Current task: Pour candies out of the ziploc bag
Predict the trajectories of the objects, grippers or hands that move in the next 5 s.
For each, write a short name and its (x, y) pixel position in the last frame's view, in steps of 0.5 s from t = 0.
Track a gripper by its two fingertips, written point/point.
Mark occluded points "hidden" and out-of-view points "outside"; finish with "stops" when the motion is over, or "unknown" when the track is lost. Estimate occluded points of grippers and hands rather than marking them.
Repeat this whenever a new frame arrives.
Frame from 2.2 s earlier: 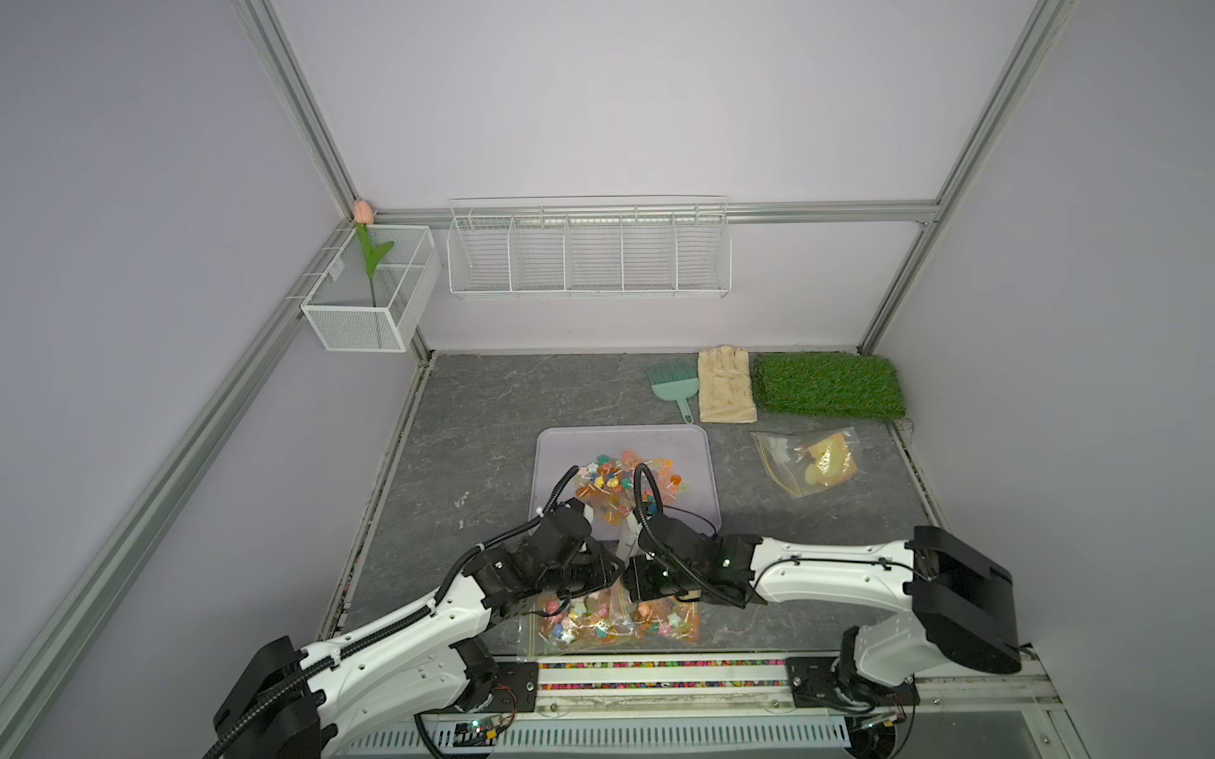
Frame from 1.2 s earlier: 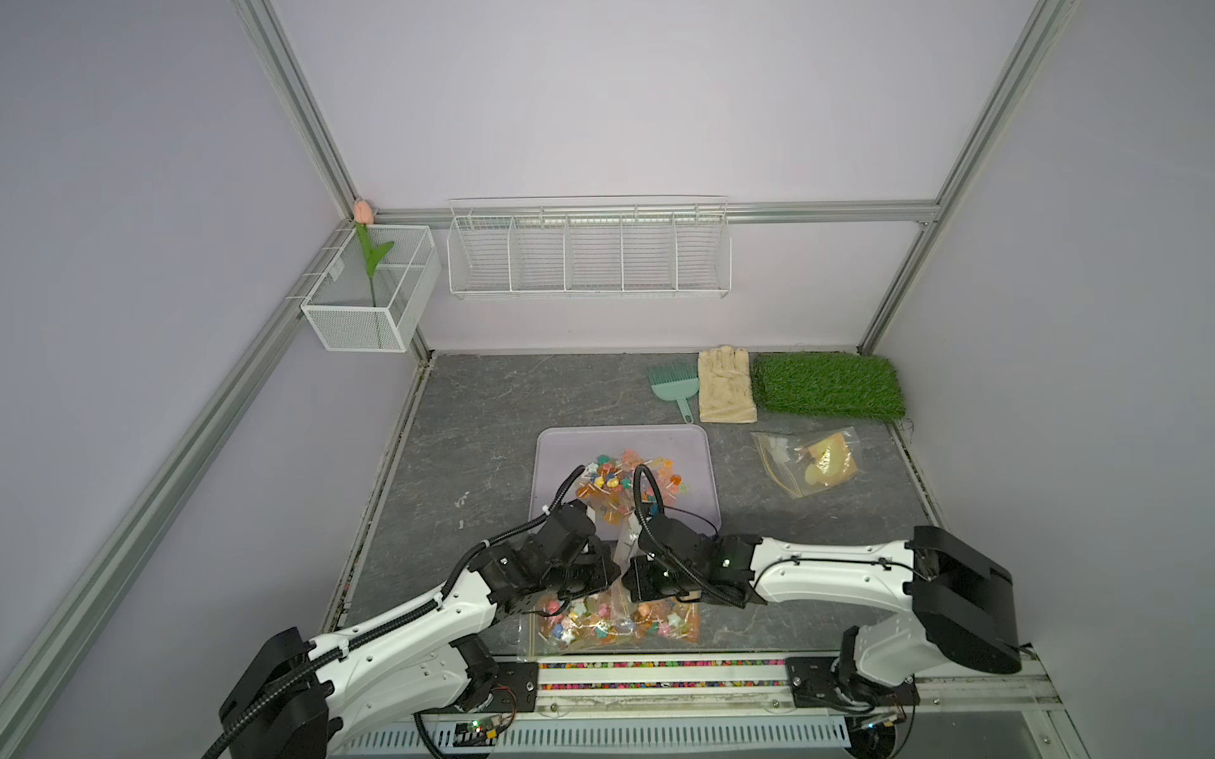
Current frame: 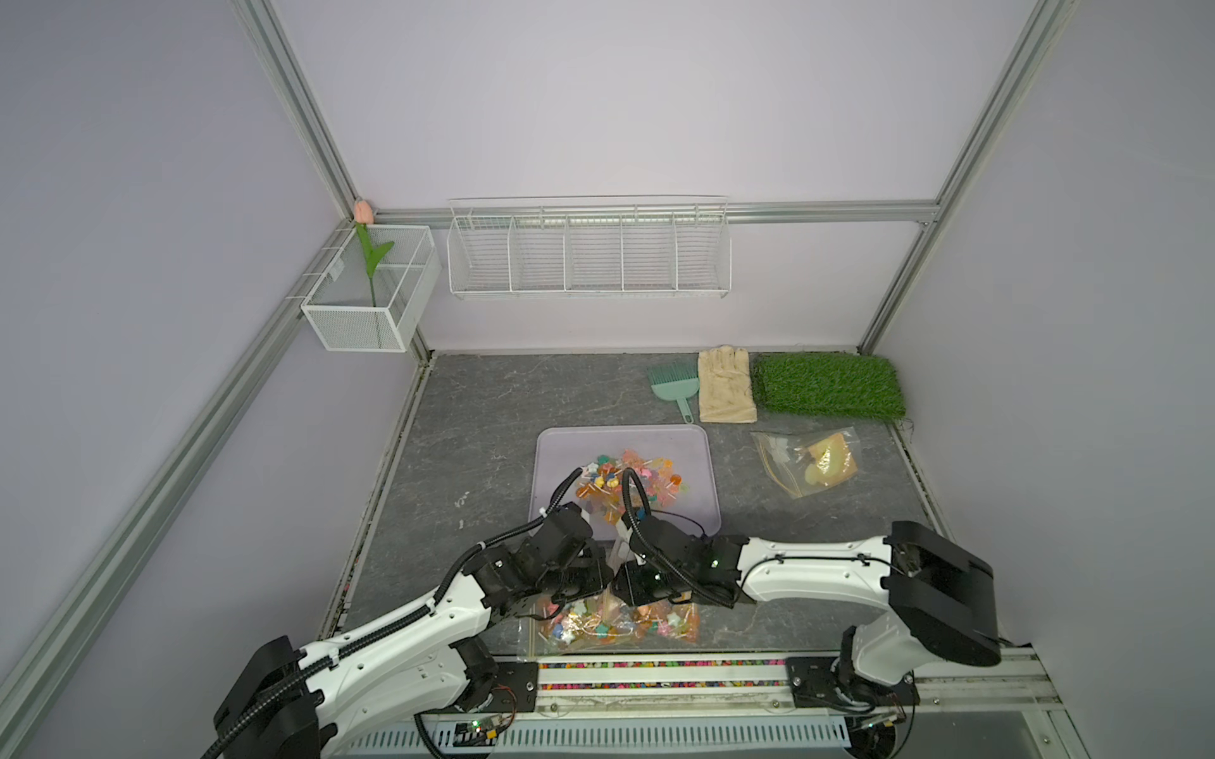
robot's right gripper: (606, 587)/(614, 585) (602, 587)/(607, 586) (609, 584)/(610, 583) (604, 579)/(605, 578) (597, 576)/(598, 576) (598, 575)/(599, 575) (598, 575)/(599, 575) (601, 574)/(602, 574) (606, 578)/(607, 578) (611, 575)/(613, 575) (623, 568)/(624, 568)

